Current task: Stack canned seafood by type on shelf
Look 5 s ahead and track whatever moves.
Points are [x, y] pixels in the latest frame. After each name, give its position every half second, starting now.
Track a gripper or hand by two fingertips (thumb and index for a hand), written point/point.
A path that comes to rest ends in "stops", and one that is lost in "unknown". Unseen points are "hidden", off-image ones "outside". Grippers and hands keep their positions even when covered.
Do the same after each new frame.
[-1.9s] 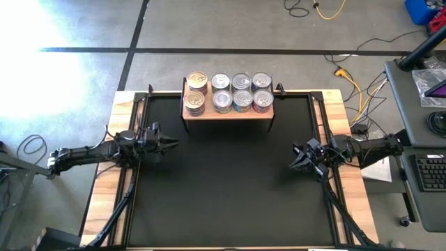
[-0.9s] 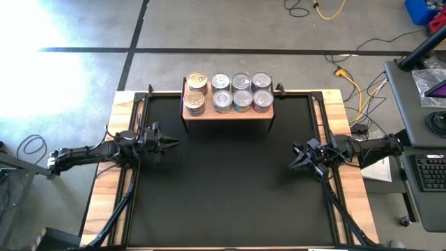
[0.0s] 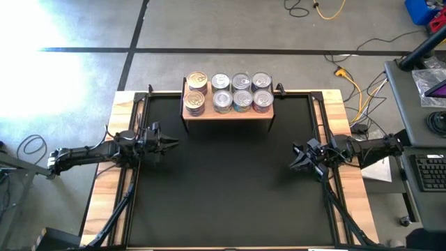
right gripper: [289, 168]/[289, 166] [289, 168]/[289, 166] [290, 170]/[289, 168] [290, 171]/[289, 169] [290, 171]/[289, 169] [290, 171]/[289, 169] [290, 171]/[289, 169] [290, 171]/[289, 169] [289, 168]/[288, 166] [286, 159]/[286, 157] [284, 153]/[284, 151]

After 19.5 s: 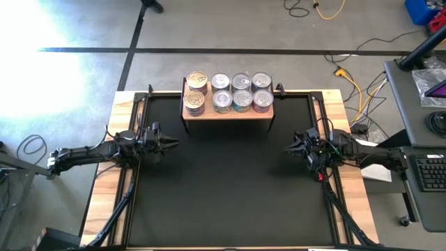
human hand: outside outside outside outside [444, 231]/[436, 227] [444, 216]/[435, 210] [445, 201]/[435, 192] [445, 186]/[434, 174] [445, 189]/[434, 175] [445, 192]/[434, 175] [445, 193]/[433, 175]

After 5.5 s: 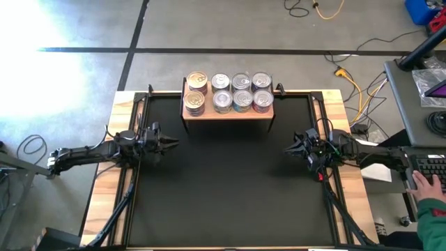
human hand: [445, 193]/[435, 175] [445, 195]/[436, 176] [445, 191]/[436, 176] [445, 187]/[435, 175] [445, 183]/[434, 174] [445, 185]/[434, 175] [445, 187]/[433, 175] [445, 201]/[438, 196] [445, 205]/[441, 203] [445, 202]/[441, 200] [445, 200]/[441, 197]

